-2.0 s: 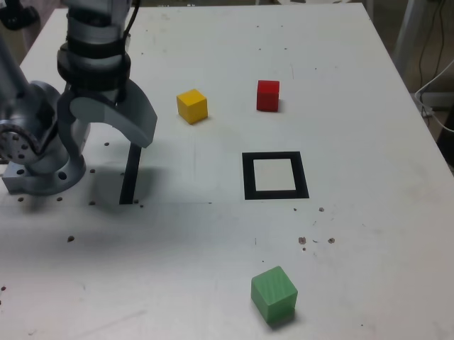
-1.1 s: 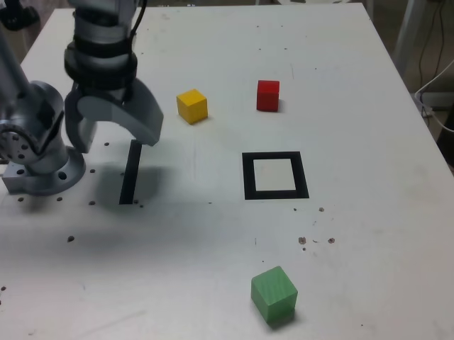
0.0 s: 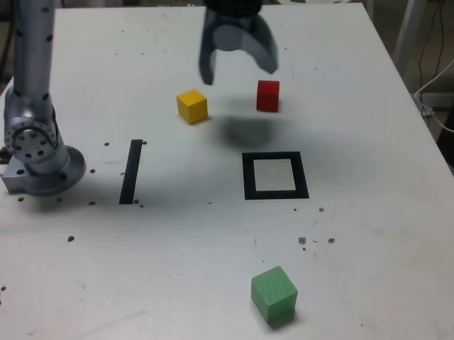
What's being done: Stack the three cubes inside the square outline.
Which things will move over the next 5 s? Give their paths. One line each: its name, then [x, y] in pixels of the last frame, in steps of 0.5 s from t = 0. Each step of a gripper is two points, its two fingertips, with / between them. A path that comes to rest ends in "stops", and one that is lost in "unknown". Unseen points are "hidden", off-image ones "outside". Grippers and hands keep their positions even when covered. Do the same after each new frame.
red cube: [268, 96] [268, 96] [268, 96] [265, 95] [260, 95] [256, 97] [259, 106] [262, 140] [272, 153] [271, 162] [271, 165]
gripper: [269, 87]/[214, 77] [284, 90]/[233, 77] [289, 101]/[242, 87] [273, 109]/[243, 99] [259, 107]/[244, 101] [260, 108]/[246, 103] [263, 121]/[248, 115] [268, 155]/[249, 150] [277, 169]/[259, 164] [277, 179]/[258, 175] [310, 190]/[252, 174]

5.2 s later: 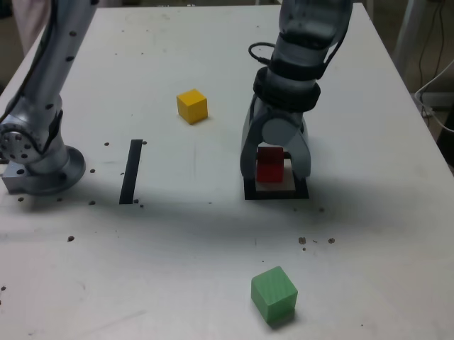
yellow cube: [192, 106] [192, 106] [192, 106] [192, 106] [192, 106] [193, 106] [194, 107] [196, 107] [224, 106] [246, 112] [255, 122]
gripper: [311, 184]/[251, 170] [272, 133]/[213, 122] [218, 113]/[164, 105] [210, 105]/[161, 101] [215, 116]/[171, 111] [211, 123]/[175, 119] [195, 121]/[181, 119] [196, 120]/[183, 119] [225, 122]/[210, 119] [247, 129]/[230, 124] [263, 146]/[246, 141]

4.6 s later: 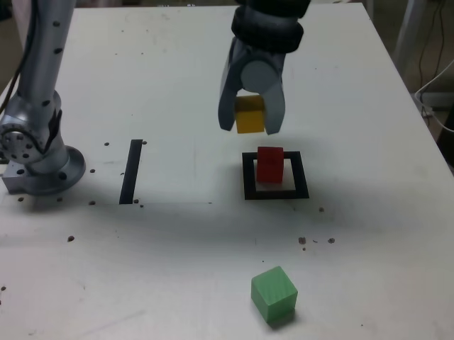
yellow cube: [250, 114] [257, 124] [264, 133] [270, 141] [272, 143] [272, 144] [272, 144] [272, 144] [272, 144] hidden hidden
gripper: [252, 131]/[235, 127] [264, 147]/[247, 142] [269, 157]/[252, 152] [271, 159]/[255, 153] [306, 170]/[253, 154] [310, 168]/[250, 149] [309, 147]/[242, 131] [308, 207]/[231, 174] [281, 291]/[218, 227] [286, 318]/[232, 246] [295, 335]/[245, 267]

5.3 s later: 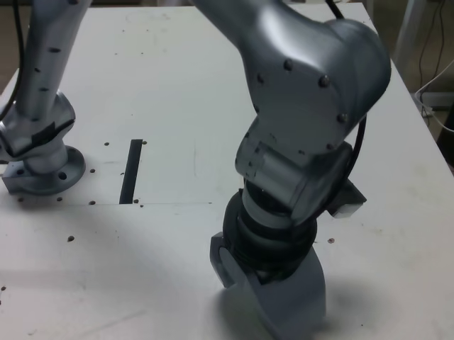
green cube: hidden hidden hidden hidden hidden hidden [255, 123] [258, 123] [268, 123] [270, 123] [272, 124]
gripper: [286, 336]/[245, 281] [253, 301]/[239, 281] [250, 304]/[236, 284] [250, 305]/[237, 286] [252, 283]/[238, 265] [265, 180]/[247, 169] [257, 140]/[238, 134] [267, 140]/[248, 135] [276, 140]/[258, 135] [277, 141]/[258, 136] [323, 151]/[255, 133]

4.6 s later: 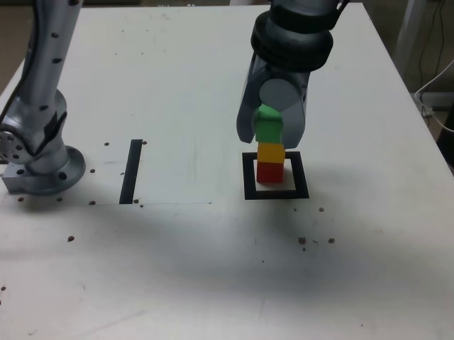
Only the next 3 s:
gripper: [279, 141]/[257, 136] [323, 150]/[256, 131] [285, 106]/[214, 94] [201, 121]/[133, 107] [158, 152]/[94, 139] [152, 161]/[88, 149] [150, 162]/[86, 150]

